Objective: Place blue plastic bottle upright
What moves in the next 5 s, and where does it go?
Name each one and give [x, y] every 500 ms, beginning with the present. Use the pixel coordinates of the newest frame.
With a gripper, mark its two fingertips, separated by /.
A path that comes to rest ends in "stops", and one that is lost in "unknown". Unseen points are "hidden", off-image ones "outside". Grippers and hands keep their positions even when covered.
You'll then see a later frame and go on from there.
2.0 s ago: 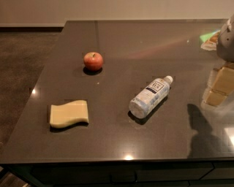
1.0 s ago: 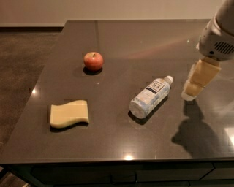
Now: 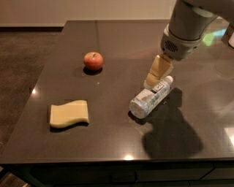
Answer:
robot gripper: [147, 88]/[184, 55] [138, 84]/[187, 62] [133, 82]/[190, 68] [131, 83]/[190, 77] [130, 83]/[189, 82] [129, 83]/[188, 86] [127, 81]/[185, 91] [127, 81]/[182, 98] [129, 80]/[181, 102] [139, 86]/[168, 101] [141, 88]/[163, 99]

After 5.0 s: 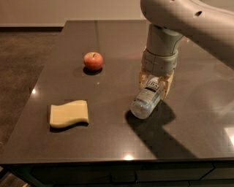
clear plastic bottle with blue label: [148, 96] [147, 86] [147, 78] [147, 70] [146, 66] [145, 63] [146, 62] [145, 63] [144, 65] [145, 62] [144, 61]
robot gripper: [141, 88]/[163, 99] [137, 81]/[161, 87] [136, 74]/[159, 78] [136, 68]/[158, 69] [135, 65]/[154, 63] [134, 63]/[149, 59] [134, 64]/[148, 58] [134, 64]/[146, 58] [135, 65]/[143, 57] [136, 62]/[144, 54] [135, 64]/[146, 55]

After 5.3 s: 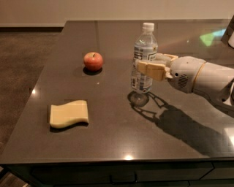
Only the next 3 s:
clear plastic bottle with blue label: [144, 61] [143, 62] [143, 63] [141, 65] [140, 69] stops
robot gripper: [135, 65]/[147, 56] [134, 67]/[147, 57] [134, 69]/[146, 58] [132, 72]/[145, 59] [131, 75]/[144, 62] [131, 75]/[144, 62] [129, 75]/[146, 60]

